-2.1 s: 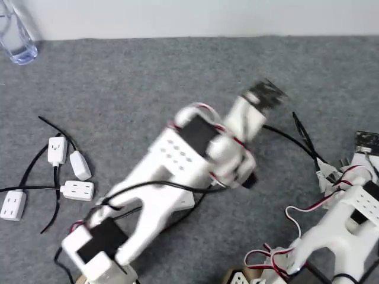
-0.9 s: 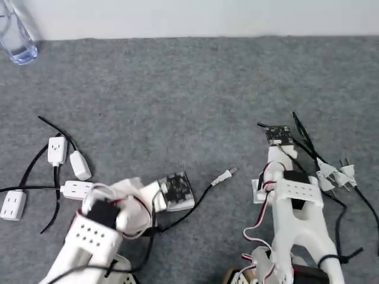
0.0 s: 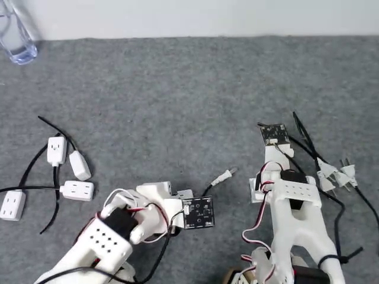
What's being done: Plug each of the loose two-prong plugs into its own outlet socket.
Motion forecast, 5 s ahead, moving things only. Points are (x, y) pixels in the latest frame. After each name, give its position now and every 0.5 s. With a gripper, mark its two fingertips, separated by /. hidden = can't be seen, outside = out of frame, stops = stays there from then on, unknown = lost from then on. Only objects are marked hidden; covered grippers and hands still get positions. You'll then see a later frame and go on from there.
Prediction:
white outlet socket: (178, 201) (178, 201) (178, 201) (178, 201) hidden hidden hidden (178, 201) (179, 198) (177, 181) (167, 164)
left gripper: (163, 196)/(163, 211) (169, 194)/(170, 211) (169, 193)/(170, 210) (170, 193)/(171, 210) (171, 192)/(174, 210) (172, 192)/(175, 210) (174, 191)/(177, 210) (171, 192)/(175, 210) (168, 190)/(172, 208) (166, 176)/(173, 191) (155, 161)/(164, 176)

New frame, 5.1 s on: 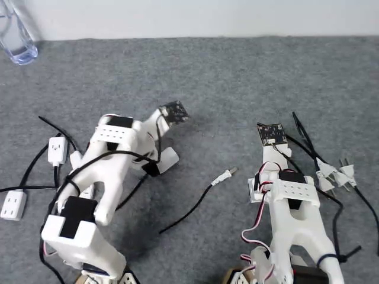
white outlet socket: (164, 161) (160, 158) (156, 155) (152, 159) (168, 180) (191, 196) stops
white two-prong plug: (223, 176) (223, 176) (223, 176) (223, 176) (224, 177) (226, 178) (232, 181) stops
left gripper: (152, 159)/(162, 173) (151, 153)/(164, 165) (149, 148)/(164, 158) (149, 150)/(161, 163) (171, 170)/(176, 186) (199, 187)/(200, 204) (199, 185)/(201, 201) (177, 167)/(184, 178) (100, 136)/(113, 136) (92, 161)/(102, 160) (83, 186)/(92, 184)
right gripper: (260, 188)/(267, 188) (260, 188)/(267, 188) (260, 188)/(267, 188) (260, 188)/(267, 188) (260, 188)/(267, 188) (261, 189)/(268, 188) (263, 191)/(270, 190) (263, 195)/(270, 195) (255, 199)/(262, 197) (246, 192)/(252, 196) (236, 185)/(241, 195)

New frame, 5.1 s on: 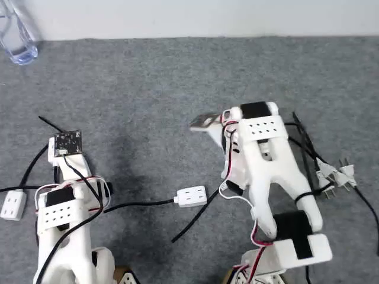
white two-prong plug: (232, 181) (232, 181) (232, 181) (237, 188) (250, 183) (261, 172) (259, 168) (260, 165) (245, 175) (252, 179) (253, 179)
right gripper: (235, 183)/(239, 195) (246, 170)/(255, 185) (235, 175)/(243, 196) (238, 182)/(242, 195) (252, 178)/(254, 190) (262, 169)/(265, 180) (255, 170)/(267, 173) (255, 165)/(264, 174) (230, 188)/(236, 198) (261, 193)/(266, 206) (284, 191)/(282, 206)

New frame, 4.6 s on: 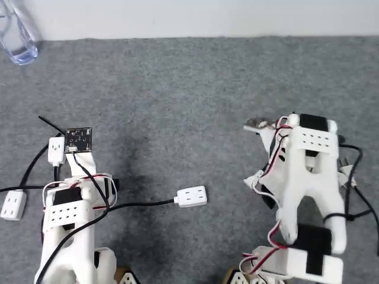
white two-prong plug: (253, 179) (253, 179) (253, 179) (253, 179) (253, 179) (253, 179) (255, 181) (259, 185) (244, 182) (230, 177) (228, 176)
right gripper: (267, 194)/(272, 208) (285, 189)/(283, 205) (287, 187)/(284, 204) (280, 181)/(281, 197) (270, 170)/(277, 184) (262, 169)/(273, 182) (258, 173)/(270, 185) (257, 177)/(268, 187) (244, 174)/(251, 184) (233, 170)/(237, 180) (234, 177)/(238, 189)

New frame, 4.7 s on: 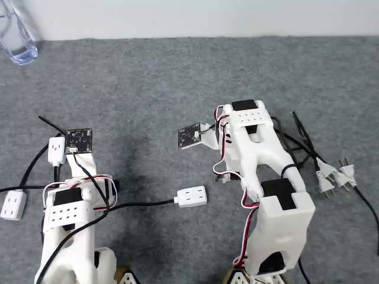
white two-prong plug: (228, 176) (228, 176) (229, 174) (230, 171) (226, 170) stops
left gripper: (88, 189)/(96, 188) (88, 189)/(96, 188) (88, 189)/(96, 188) (88, 189)/(96, 188) (88, 189)/(96, 188) (88, 189)/(96, 188) (88, 189)/(96, 188) (88, 189)/(96, 188) (88, 189)/(96, 188) (88, 189)/(96, 188) (92, 182)/(104, 180)
right gripper: (232, 170)/(235, 180) (236, 181)/(240, 195) (239, 186)/(243, 201) (233, 168)/(236, 182) (230, 166)/(233, 182) (228, 165)/(231, 181) (227, 165)/(231, 181) (230, 165)/(233, 182) (230, 164)/(233, 180) (228, 164)/(232, 178) (227, 166)/(229, 179)

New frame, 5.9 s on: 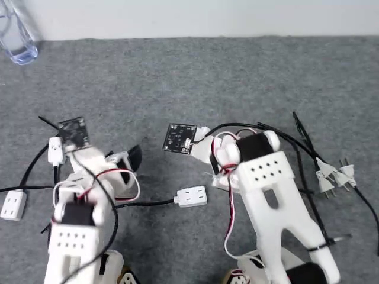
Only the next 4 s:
white two-prong plug: (219, 179) (215, 174) (207, 177) (203, 174) (194, 184) hidden hidden (220, 181) (238, 183)
left gripper: (112, 152)/(138, 146) (164, 172)/(187, 163) (172, 176)/(195, 170) (164, 176)/(187, 169) stops
right gripper: (223, 176)/(219, 186) (219, 171)/(214, 180) (211, 173)/(207, 183) (206, 170)/(203, 180) (198, 179)/(195, 189) (205, 182)/(203, 192) (207, 182)/(205, 192) (226, 177)/(224, 187) (249, 177)/(247, 186)

